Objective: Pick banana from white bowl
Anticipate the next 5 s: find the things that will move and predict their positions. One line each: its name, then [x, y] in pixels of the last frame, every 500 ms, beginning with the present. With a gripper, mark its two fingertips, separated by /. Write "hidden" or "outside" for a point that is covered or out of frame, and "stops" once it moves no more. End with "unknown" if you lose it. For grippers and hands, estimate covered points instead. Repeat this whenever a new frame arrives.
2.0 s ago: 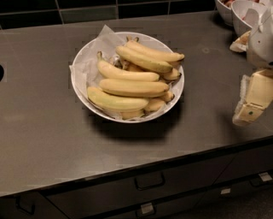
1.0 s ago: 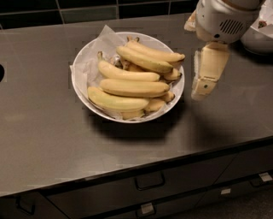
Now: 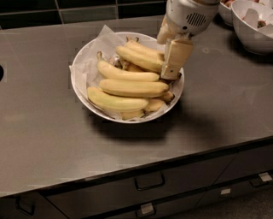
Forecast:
robot gripper: [167, 78]/[161, 42] [159, 74]/[157, 37] [154, 70]/[157, 33] [150, 62]/[152, 36] [146, 66]/[149, 42] [142, 69]/[147, 45] [140, 65]/[144, 42] [140, 56]/[143, 38] [140, 57]/[143, 39] [142, 58]/[145, 39] [143, 59]/[146, 40]

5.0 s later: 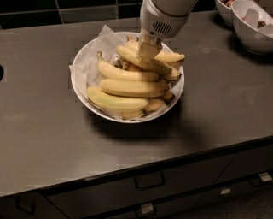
yellow banana with dark marks: [143, 60] [143, 60] [143, 60] [143, 60] [144, 60] [144, 60] [144, 60] [144, 60] [145, 60] [147, 56] [150, 45]
robot gripper: [143, 59]/[146, 40] [142, 60]/[145, 41] [139, 63]/[144, 43] [139, 65]/[143, 45] [139, 67]/[144, 47] [140, 68]/[145, 49] [141, 70]/[146, 51] [141, 70]/[146, 53] [142, 70]/[147, 53] [145, 66]/[149, 49] [147, 55]/[150, 37]

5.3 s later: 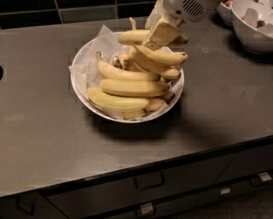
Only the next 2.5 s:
yellow banana with dark marks: [152, 38] [144, 35] [137, 35] [131, 35] [126, 30] [122, 24]
plain yellow banana: [157, 53] [154, 54] stops
robot gripper: [148, 47]/[150, 30] [141, 43]/[141, 25] [135, 42]/[134, 24] [130, 40]/[128, 23] [127, 33]/[125, 16] [124, 25]/[122, 8]

